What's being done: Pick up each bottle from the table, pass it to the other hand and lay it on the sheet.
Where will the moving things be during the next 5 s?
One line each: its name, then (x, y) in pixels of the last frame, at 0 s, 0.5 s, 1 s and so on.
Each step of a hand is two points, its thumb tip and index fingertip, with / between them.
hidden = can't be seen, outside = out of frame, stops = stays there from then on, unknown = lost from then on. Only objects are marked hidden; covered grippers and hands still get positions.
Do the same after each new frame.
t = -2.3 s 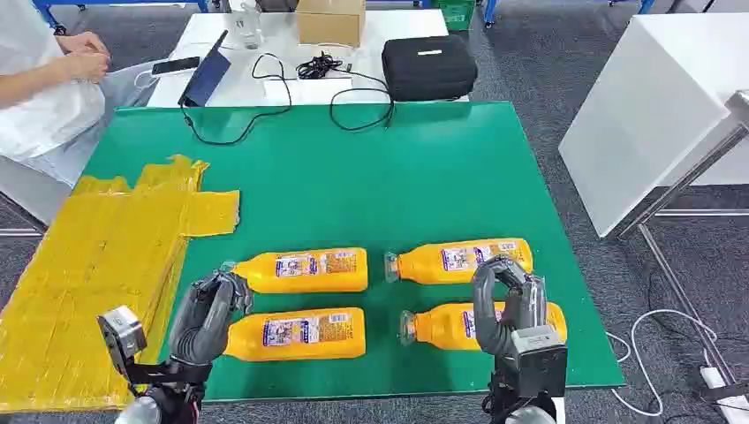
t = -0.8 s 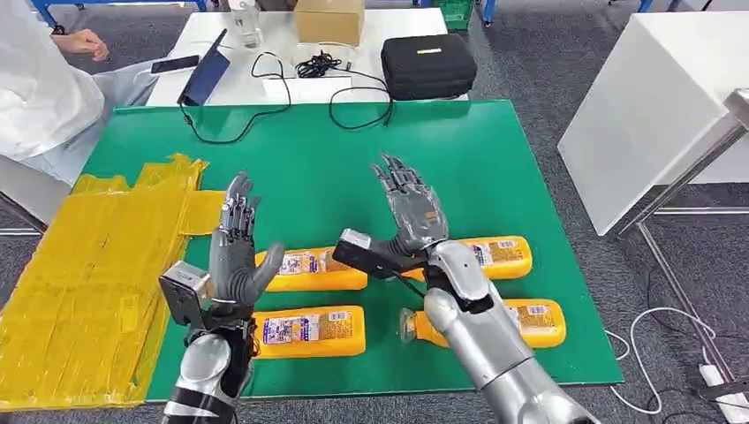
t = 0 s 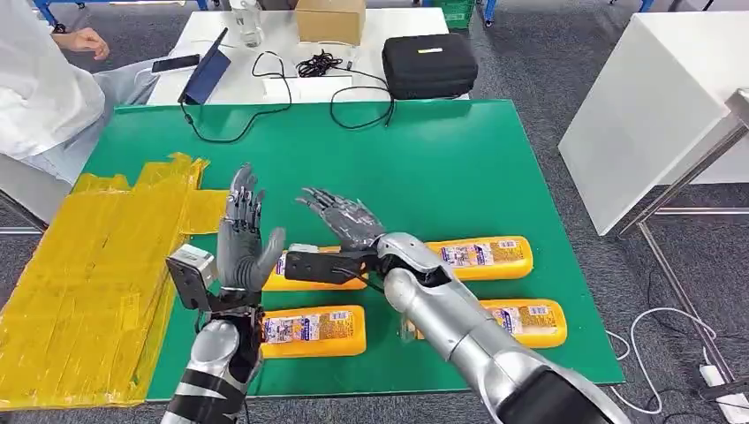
orange detergent bottle: (297, 271) (297, 271) (297, 271) (298, 271) (300, 271) (302, 271) (315, 263) (323, 239) (338, 181) (378, 141) (375, 140)
orange detergent bottle: (462, 260) (462, 260) (462, 260) (462, 260) (462, 260) (462, 260) (472, 265) stops
left robot hand: (280, 231)/(247, 165) (279, 227)/(246, 166) (257, 208)/(206, 150) (237, 194)/(174, 138) (228, 192)/(165, 137) (219, 190)/(155, 135) (224, 196)/(161, 141) (230, 205)/(168, 149) (239, 215)/(182, 155) (265, 211)/(232, 144) (273, 198)/(262, 128)
right robot hand: (316, 257)/(296, 199) (321, 263)/(303, 207) (328, 272)/(313, 219) (333, 279)/(323, 230) (336, 285)/(333, 238) (339, 292)/(342, 246) (348, 290)/(355, 246) (358, 275)/(367, 227) (374, 235)/(393, 179) (394, 210)/(433, 155) (387, 210)/(429, 156)
person's left hand: (95, 45)/(108, 52) (95, 45)/(108, 52) (95, 45)/(108, 52) (95, 45)/(108, 52) (95, 45)/(108, 52) (95, 45)/(108, 52) (95, 45)/(108, 52) (91, 31)/(103, 38) (81, 6)/(91, 13) (81, 2)/(91, 10) (90, 2)/(101, 10)

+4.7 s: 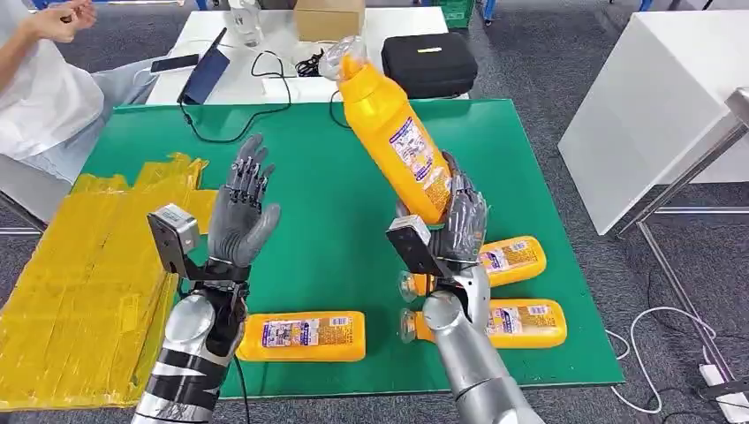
orange detergent bottle: (394, 135) (363, 143) (289, 183) (256, 195) (249, 188) (243, 181) (189, 171) (103, 160) (92, 229) (95, 263) (98, 271)
left robot hand: (276, 206)/(258, 136) (272, 193)/(264, 123) (262, 198)/(263, 129) (259, 196)/(255, 134) (263, 189)/(242, 137) (266, 182)/(230, 141) (223, 178)/(183, 135) (150, 176)/(115, 123) (133, 236)/(110, 200) (136, 256)/(122, 222) (157, 231)/(138, 186)
right robot hand: (400, 207)/(445, 153) (378, 212)/(419, 158) (332, 248)/(356, 182) (310, 262)/(332, 189) (304, 262)/(334, 187) (298, 261)/(336, 184) (323, 264)/(370, 172) (367, 268)/(426, 153) (359, 258)/(428, 154) (342, 253)/(402, 155) (315, 262)/(335, 168)
person's right hand: (70, 9)/(80, 19) (70, 13)/(80, 22) (75, 15)/(85, 27) (68, 14)/(78, 25) (53, 9)/(63, 18) (39, 4)/(47, 11) outside outside outside outside outside
person's left hand: (84, 2)/(94, 11) (94, 2)/(105, 9) (89, 8)/(100, 19) (87, 12)/(98, 25) (88, 14)/(98, 28) (89, 17)/(97, 32) (90, 19)/(100, 32) (91, 21)/(104, 32) stops

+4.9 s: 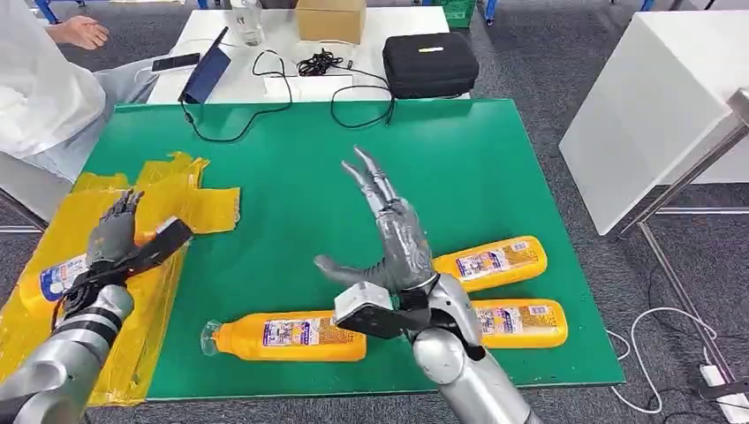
left robot hand: (156, 238)/(142, 192) (164, 203)/(124, 160) (182, 176)/(126, 138) (185, 172)/(121, 141) (182, 187)/(119, 157) (185, 187)/(122, 158) (187, 187)/(125, 160) (187, 183)/(126, 159) (184, 181)/(123, 160) (180, 180)/(119, 162) (177, 181)/(116, 166)
right robot hand: (317, 260)/(343, 164) (304, 272)/(303, 183) (281, 314)/(246, 246) (292, 341)/(243, 275) (320, 343)/(288, 275) (319, 336)/(282, 271) (314, 329)/(271, 266) (301, 330)/(249, 271) (305, 334)/(254, 272) (312, 345)/(265, 286) (308, 356)/(259, 300)
person's right hand: outside outside outside outside outside outside outside (49, 2)/(58, 12) (54, 2)/(62, 11) (58, 2)/(66, 11) (75, 21)/(92, 32)
person's left hand: (95, 22)/(108, 33) (95, 22)/(108, 33) (95, 22)/(108, 33) (95, 22)/(108, 33) (95, 22)/(108, 33) (95, 22)/(108, 33) (95, 22)/(108, 33) (78, 5)/(89, 14) (73, 1)/(83, 7) (73, 1)/(84, 7) (94, 9)/(106, 15)

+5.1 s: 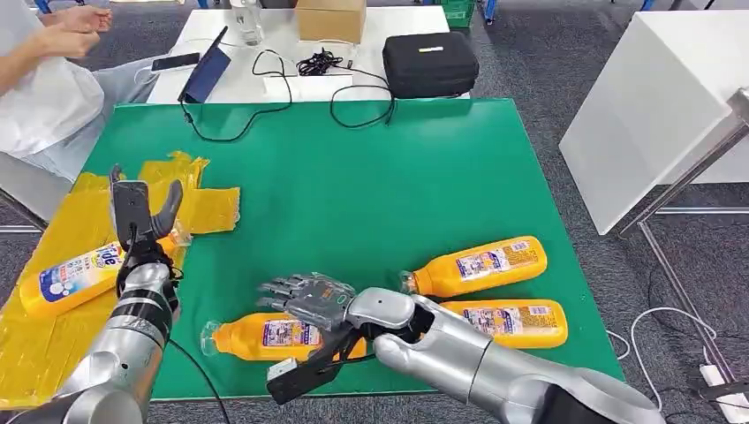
orange detergent bottle: (98, 271) (98, 271) (102, 243) (113, 165) (125, 139) stops
orange detergent bottle: (288, 336) (288, 336) (285, 335) (289, 325) (295, 307) (309, 272) (323, 238) (359, 204) (376, 193) (342, 210) (284, 235)
left robot hand: (177, 182)/(116, 166) (175, 184)/(116, 170) (176, 185)/(118, 172) (186, 181)/(129, 169) (206, 177)/(152, 164) (213, 184)/(162, 168) (220, 192)/(171, 172) (248, 210)/(241, 174) (269, 223)/(286, 172) (273, 226)/(292, 170) (273, 227)/(291, 169)
right robot hand: (307, 358)/(258, 302) (307, 359)/(262, 305) (312, 358)/(278, 305) (315, 349)/(289, 297) (313, 333)/(296, 280) (328, 307)/(321, 251) (342, 281)/(345, 221) (365, 253)/(390, 193) (374, 245)/(411, 184) (347, 260)/(376, 196) (303, 285)/(317, 216)
person's right hand: (80, 26)/(98, 37) (76, 191)/(80, 220) (78, 226)/(73, 264) (87, 136)/(84, 167) (92, 76)/(94, 93) (85, 58)/(91, 74) (79, 40)/(88, 55) (32, 20)/(40, 30) outside outside outside
person's left hand: (99, 11)/(111, 18) (114, 35)/(125, 42) (116, 51)/(126, 58) (114, 51)/(124, 58) (113, 25)/(124, 34) (100, 17)/(111, 26) (87, 9)/(97, 18) (116, 59)/(125, 69) (129, 92)/(136, 102) stops

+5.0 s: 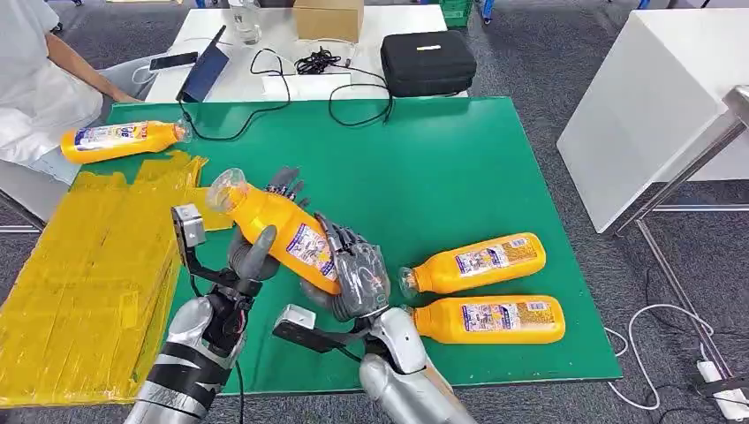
orange detergent bottle: (284, 235) (272, 242) (274, 245) (276, 240) (242, 215) (165, 192) (117, 230) (133, 259) (155, 252) (155, 222) (134, 176)
left robot hand: (273, 227)/(291, 169) (254, 232)/(276, 175) (255, 228)/(264, 200) (259, 221)/(269, 194) (247, 193)/(222, 178) (211, 183)/(140, 170) (177, 236)/(142, 190) (186, 267)/(160, 223) (189, 278)/(169, 217) (189, 264)/(157, 202) (186, 228)/(131, 179)
right robot hand: (303, 285)/(317, 216) (294, 292)/(303, 224) (295, 294)/(303, 227) (297, 294)/(307, 224) (307, 276)/(326, 201) (338, 256)/(381, 179) (386, 262)/(436, 184) (404, 267)/(458, 190) (402, 261)/(445, 184) (406, 254)/(438, 177) (429, 239)/(443, 163)
person's right hand: outside outside outside outside outside (19, 31)/(27, 45) (66, 63)/(74, 69) (101, 110)/(105, 123) (112, 164)/(104, 179) (109, 182)/(102, 207) (97, 158)/(101, 198)
person's left hand: (129, 96)/(136, 105) (126, 96)/(133, 105) (126, 96)/(133, 105) (126, 96)/(133, 105) (125, 94)/(133, 103) (113, 77)/(122, 87) (83, 35)/(93, 47) (123, 81)/(127, 95) (131, 89)/(137, 101) stops

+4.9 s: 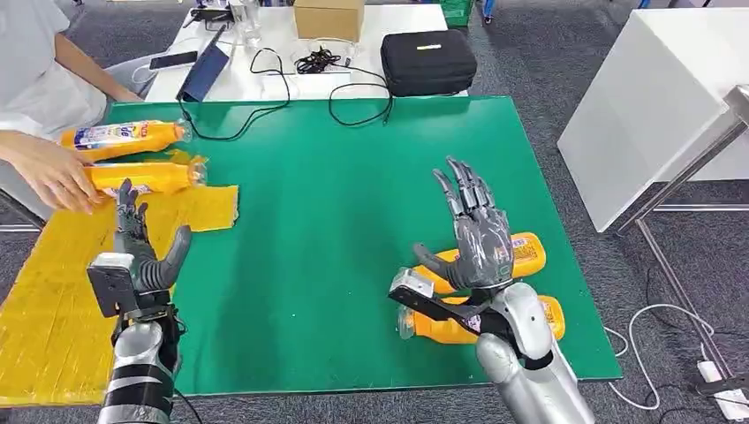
orange detergent bottle: (123, 139) (128, 134) (127, 119) (117, 91) (116, 90) (156, 85) (191, 103) (227, 133) (247, 140) (213, 121) (163, 96)
orange detergent bottle: (135, 178) (132, 166) (129, 151) (123, 130) (100, 95) (115, 114) (106, 112) (103, 89) (112, 83) stops
left robot hand: (185, 228)/(126, 180) (190, 225)/(148, 174) (195, 221)/(162, 169) (199, 216)/(168, 166) (191, 207)/(158, 159) (184, 195)/(148, 149) (180, 186)/(142, 141) (182, 185)/(144, 140) (185, 183)/(148, 138) (188, 182)/(152, 137) (191, 182)/(156, 137)
right robot hand: (417, 247)/(435, 171) (477, 206)/(474, 129) (509, 193)/(494, 119) (498, 220)/(484, 154) (501, 243)/(484, 178) (516, 244)/(495, 179) (525, 248)/(501, 183) (518, 267)/(492, 202) (505, 286)/(479, 225) (495, 291)/(469, 233) (489, 290)/(463, 232)
person's right hand: (92, 162)/(99, 201) (114, 146)/(109, 183) (120, 129)/(113, 165) (104, 112)/(109, 149) (97, 119)/(115, 141) (107, 112)/(116, 144) (105, 110)/(115, 132) (110, 113)/(123, 124) (194, 126)/(202, 143) (212, 128)/(221, 145) (171, 121)/(181, 132)
person's left hand: (133, 94)/(140, 104) (136, 93)/(143, 103) (132, 90)/(140, 100) (119, 85)/(127, 97) outside outside (137, 93)/(146, 102) outside outside outside outside

